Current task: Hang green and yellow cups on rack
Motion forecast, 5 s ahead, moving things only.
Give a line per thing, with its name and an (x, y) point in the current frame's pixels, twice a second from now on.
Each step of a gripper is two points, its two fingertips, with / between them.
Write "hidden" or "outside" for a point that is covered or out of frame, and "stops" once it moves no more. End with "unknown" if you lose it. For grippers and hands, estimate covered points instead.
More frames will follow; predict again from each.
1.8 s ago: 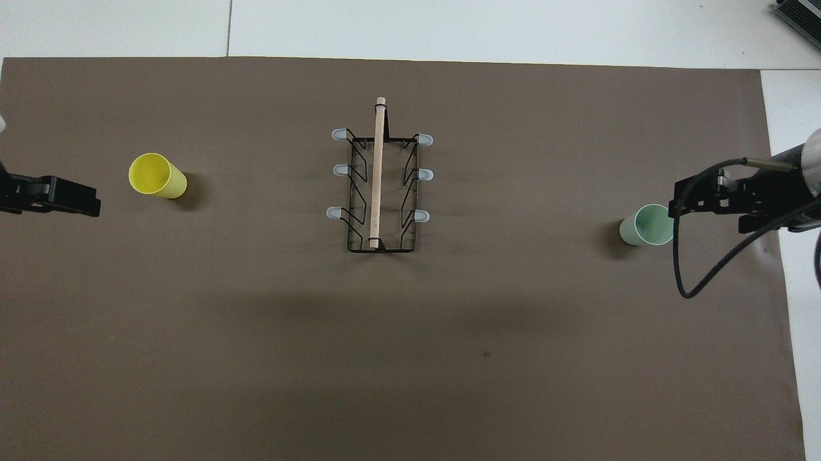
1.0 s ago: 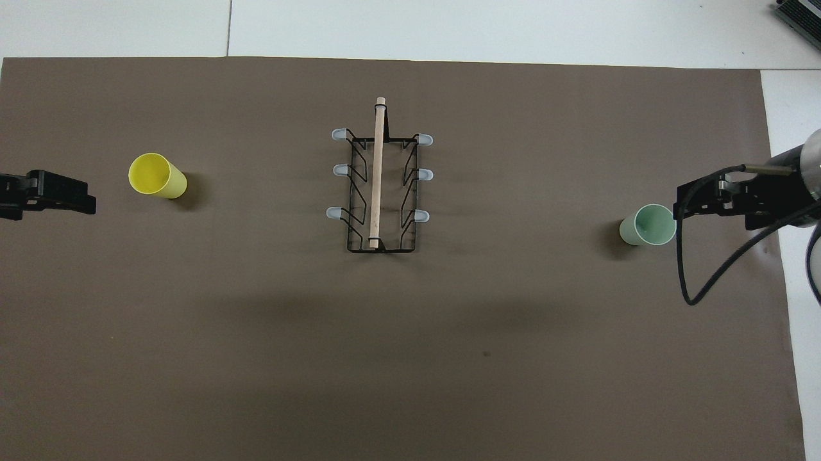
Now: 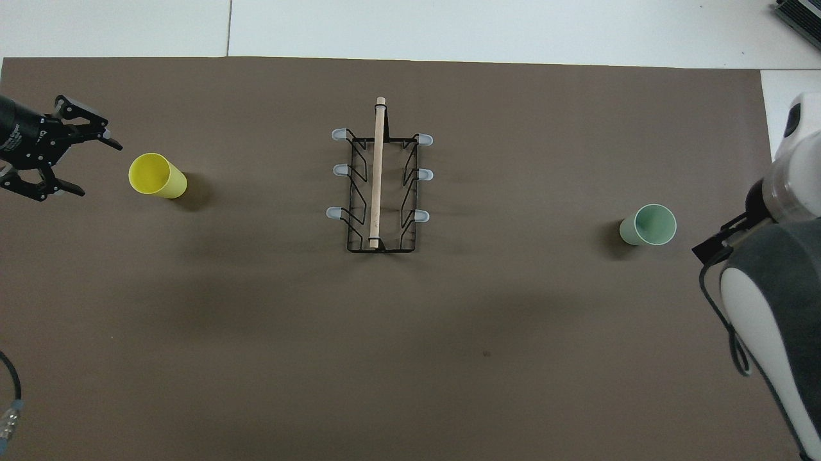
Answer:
yellow cup: (158, 177) (158, 177) (158, 177) (158, 177) (158, 177) (164, 173) (170, 166) (179, 158) (205, 163) hidden (283, 161)
robot's left gripper: (113, 147)/(78, 189) (120, 130)/(106, 175) (107, 135)/(108, 178) (128, 156)/(134, 196) (147, 161)/(158, 199) (160, 156)/(172, 194) (177, 154)/(186, 184) (182, 141)/(186, 176) (208, 140)/(196, 179) (276, 152)/(247, 182) (302, 151)/(268, 175)
robot's right gripper: (772, 213)/(709, 249) (737, 192)/(701, 247) (695, 188)/(680, 245) (662, 195)/(661, 247) (628, 208)/(634, 255) (619, 209)/(628, 254) (623, 213)/(634, 257) (631, 207)/(645, 249) (640, 204)/(655, 245) (648, 209)/(659, 237) (645, 207)/(656, 236)

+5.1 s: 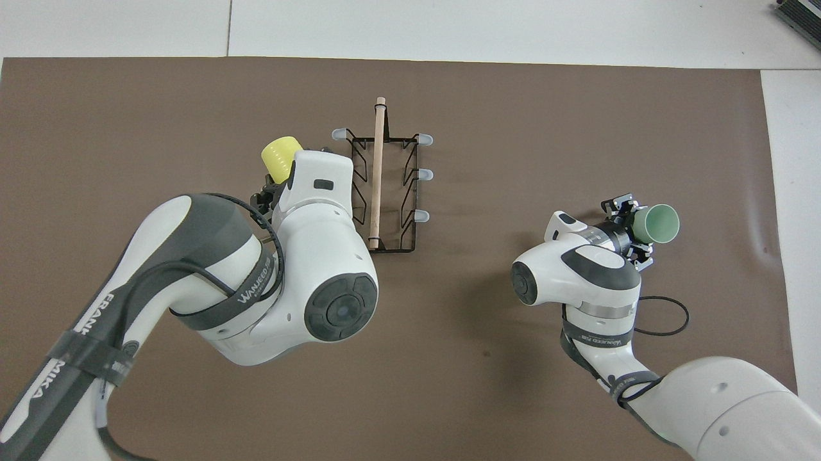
yellow cup: (283, 161) (314, 184) (311, 184) (312, 186) (332, 212) (333, 216) stops
green cup: (654, 224) (659, 220) hidden (564, 209) (536, 205) (547, 200) (587, 206) (617, 208) (591, 208) (520, 193) (454, 197)
robot's left gripper: (306, 154)/(272, 177) (333, 173)/(298, 194) (330, 174)/(295, 194) (330, 173)/(296, 194) (349, 180)/(305, 206) (342, 178)/(294, 207) (278, 157)/(220, 176) (213, 157)/(151, 165) (139, 175)/(76, 178) (97, 179)/(26, 180) (107, 205)/(35, 202)
robot's right gripper: (645, 206)/(654, 234) (649, 200)/(649, 231) (622, 205)/(610, 238) (579, 196)/(562, 229) (539, 190)/(524, 226) (540, 183)/(530, 221) (575, 186)/(569, 228) (599, 188)/(593, 231) (574, 186)/(566, 228) (503, 163)/(490, 203) (446, 171)/(427, 208)

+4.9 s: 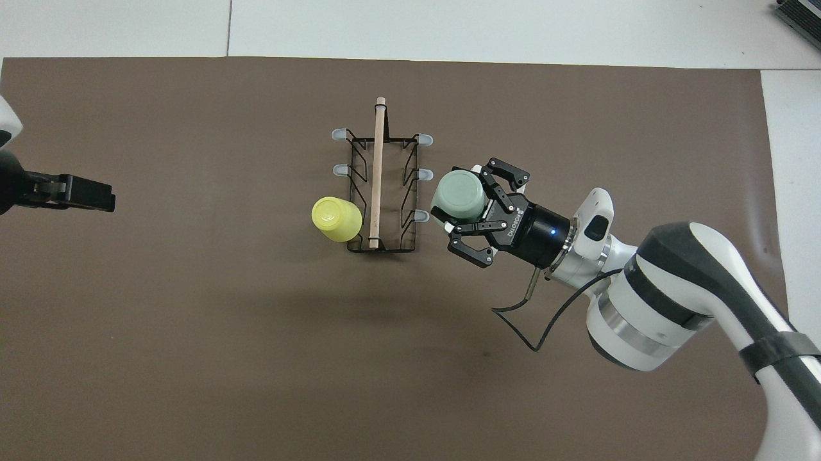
green cup: (458, 196) (432, 200) (419, 207) (418, 213) (412, 219) stops
robot's right gripper: (448, 172)/(430, 209) (425, 172)/(406, 206) (410, 181)/(392, 214) (410, 193)/(394, 223) (405, 197)/(387, 227) (414, 194)/(389, 236) (415, 195)/(389, 237) (415, 198)/(389, 240) (434, 192)/(408, 235) (451, 191)/(425, 237) (532, 171)/(514, 224)

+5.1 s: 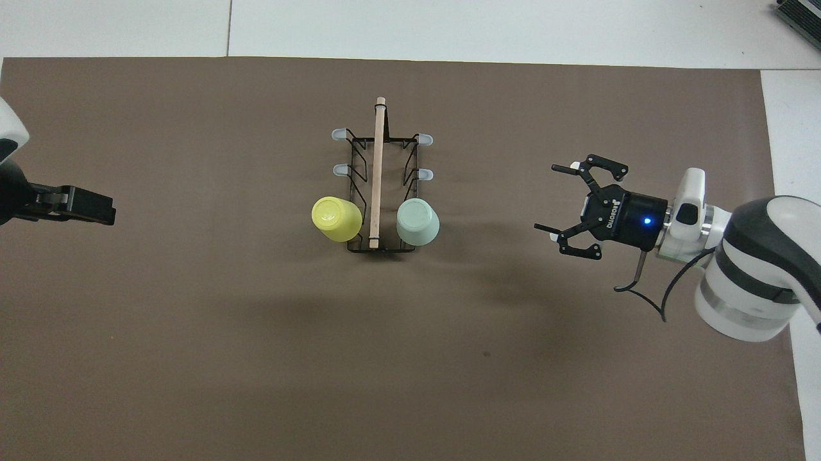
robot's right gripper: (552, 171)/(536, 224) (631, 185)/(625, 240) (696, 234)/(692, 287) (724, 249)/(701, 288) (712, 243)/(669, 272) (742, 234)/(695, 263) (766, 224)/(711, 245) (757, 218)/(696, 222) (752, 211)/(689, 211) (742, 208)/(680, 205) (738, 208)/(675, 202)

